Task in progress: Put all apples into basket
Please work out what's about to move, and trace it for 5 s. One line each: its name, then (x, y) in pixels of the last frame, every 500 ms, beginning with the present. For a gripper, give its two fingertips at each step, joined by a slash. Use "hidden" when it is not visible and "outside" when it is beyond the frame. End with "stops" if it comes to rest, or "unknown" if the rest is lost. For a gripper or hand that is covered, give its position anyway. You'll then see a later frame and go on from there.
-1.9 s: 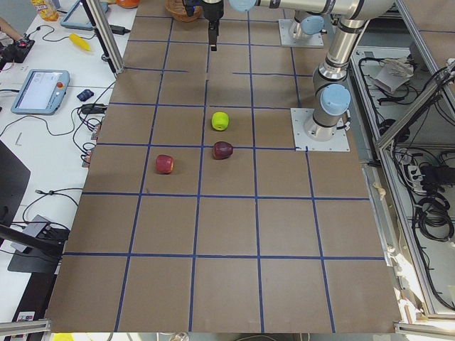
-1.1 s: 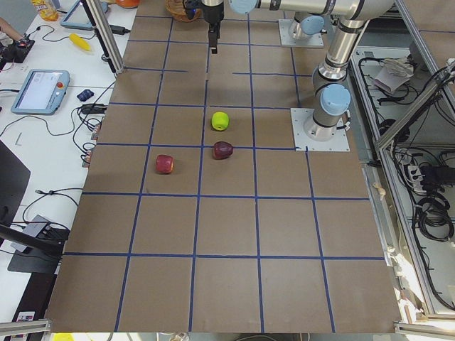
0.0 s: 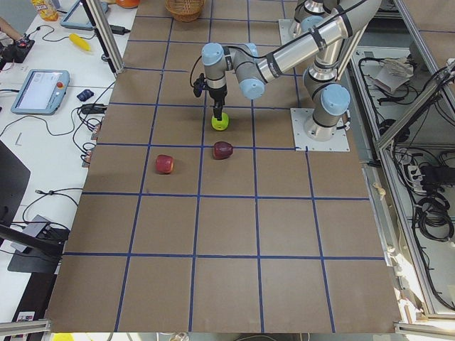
green apple: (220, 121) (219, 120) (217, 113) (211, 94) (209, 80) (209, 68) stops
robot's left gripper: (221, 123)/(223, 108) (220, 127)/(223, 114) (217, 122)/(218, 111) (212, 92)/(209, 81) (212, 70)/(207, 60) (212, 71)/(207, 59) (210, 75)/(205, 62) (213, 106)/(213, 93) (219, 145)/(221, 129) (221, 155)/(222, 139) (223, 160)/(224, 144)
robot's right gripper: outside outside outside outside outside outside (220, 4)/outside (207, 32)/(207, 22) (207, 55)/(205, 44) (208, 64)/(205, 54) (209, 68)/(206, 58)

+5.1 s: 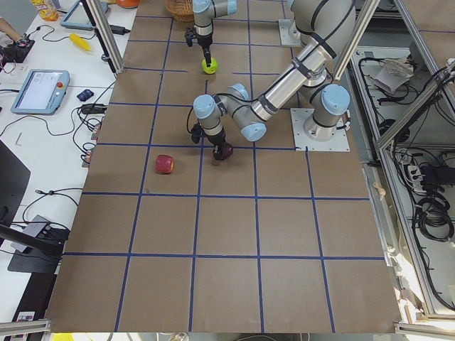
dark red apple: (223, 150) (217, 131) (211, 112) (209, 100) (209, 93) (210, 85) (210, 78) (210, 72) (210, 67) hidden hidden
robot's left gripper: (223, 160)/(224, 145) (215, 152)/(217, 139) (208, 120)/(208, 108) (210, 102)/(208, 91) (211, 99)/(208, 88) (211, 95)/(208, 84) (212, 80)/(208, 69) (213, 77)/(209, 65) (208, 76)/(203, 62) (197, 89)/(194, 74) (182, 129)/(185, 113)
robot's right gripper: (209, 69)/(207, 58) (209, 70)/(207, 60) (209, 69)/(207, 59) (210, 68)/(208, 58) (212, 70)/(210, 60) (209, 58)/(208, 50) (195, 11)/(196, 4) outside outside outside outside

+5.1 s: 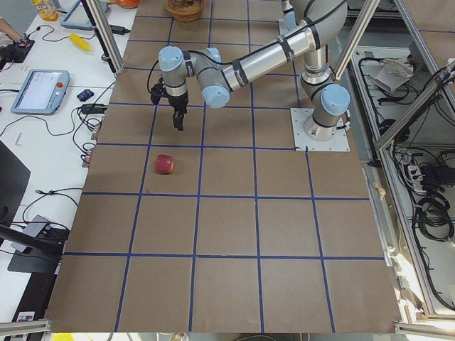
dark red apple: hidden hidden (210, 67) (210, 67) (210, 67) (210, 67) hidden hidden (189, 2) hidden hidden
red-yellow apple: (164, 164) (164, 164) (164, 164) (164, 164) (166, 155) (176, 136) (192, 117) (197, 100) (202, 82) (207, 74) (212, 66)
robot's left gripper: (180, 132)/(183, 117) (168, 157)/(173, 140) (163, 169)/(171, 153) (163, 173)/(171, 158) (163, 169)/(169, 156) (176, 143)/(180, 129) (195, 128)/(196, 115) (202, 107)/(201, 95) (208, 85)/(204, 74) (217, 73)/(213, 63) (215, 71)/(210, 59)
robot's right gripper: outside outside (197, 35)/(193, 27) (206, 59)/(200, 51) (212, 68)/(207, 60) (213, 73)/(207, 64) (209, 74)/(204, 67) (194, 44)/(193, 37) (186, 4)/outside (190, 2)/outside (190, 7)/outside

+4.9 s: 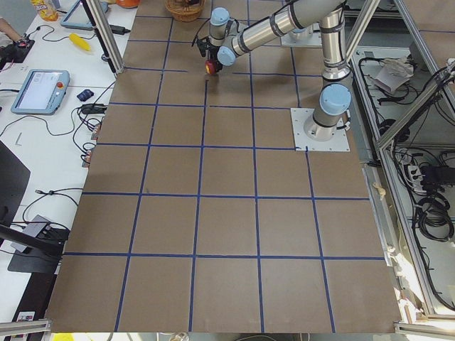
robot's left gripper: (216, 72)/(211, 60) (211, 67)/(207, 53) (218, 57)/(216, 43) (223, 41)/(223, 25) (221, 42)/(222, 26) (221, 48)/(223, 35) stops
robot's right gripper: (190, 6)/outside (189, 7)/outside (189, 5)/outside (191, 4)/outside (198, 30)/(193, 22) (209, 53)/(201, 46) (216, 68)/(208, 61) (215, 75)/(207, 67) (207, 70)/(200, 63) (186, 24)/(183, 18) (182, 6)/outside

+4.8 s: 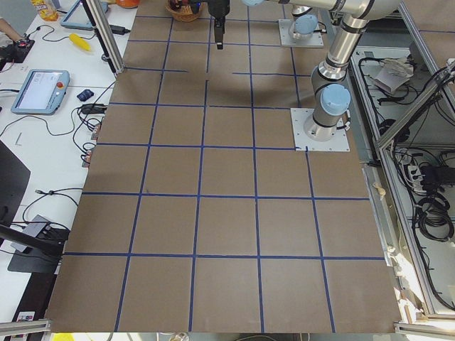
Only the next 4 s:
robot's right gripper: (181, 8)/(180, 1) (185, 8)/(185, 2) (187, 9)/(188, 2) outside outside outside outside outside outside

